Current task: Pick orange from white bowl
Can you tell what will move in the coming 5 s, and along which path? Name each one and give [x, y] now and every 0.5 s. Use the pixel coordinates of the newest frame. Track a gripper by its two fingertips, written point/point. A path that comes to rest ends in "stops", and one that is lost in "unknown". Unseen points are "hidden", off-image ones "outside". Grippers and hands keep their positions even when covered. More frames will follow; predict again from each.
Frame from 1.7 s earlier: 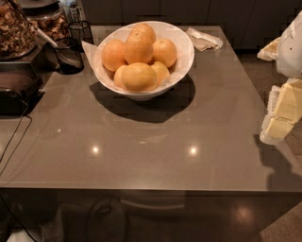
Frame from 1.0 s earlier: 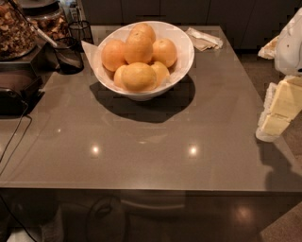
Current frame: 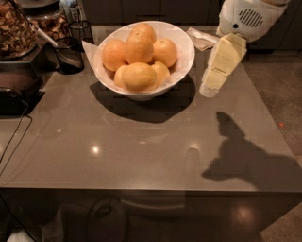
white gripper with yellow fingers: [206, 94]/[218, 34] [193, 89]/[208, 32] [165, 80]/[188, 29] [141, 72]/[170, 27] [138, 66]/[170, 28] [133, 59]/[169, 29] [125, 54]/[163, 28] [119, 51]/[159, 29] [116, 54]/[158, 35] [116, 55]/[159, 37] [121, 61]/[160, 40]

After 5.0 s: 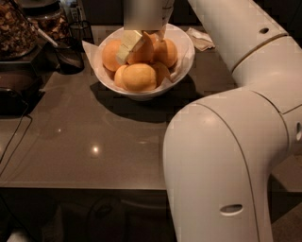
white gripper with yellow fingers: [121, 61]/[160, 40] [128, 59]/[160, 41] [131, 57]/[159, 41] [132, 55]/[157, 41] [130, 54]/[154, 40] [129, 52]/[151, 39] [129, 50]/[151, 38] [130, 50]/[151, 38] [130, 50]/[151, 38] [128, 50]/[151, 38] [124, 51]/[151, 39]

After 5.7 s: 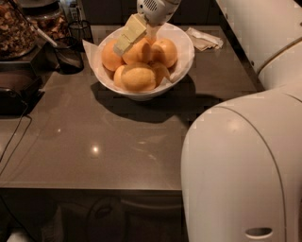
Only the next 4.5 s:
orange: [136, 50] [137, 50] [137, 50] [137, 49] [137, 49] [136, 48] [136, 43] [136, 38] [143, 37] [151, 36]
white gripper with yellow fingers: [118, 52]/[151, 39] [119, 53]/[151, 40] [121, 55]/[151, 42] [124, 59]/[151, 45] [126, 61]/[151, 46] [126, 60]/[150, 45] [127, 55]/[151, 39] [127, 50]/[151, 34] [134, 49]/[157, 33] [141, 48]/[164, 31]

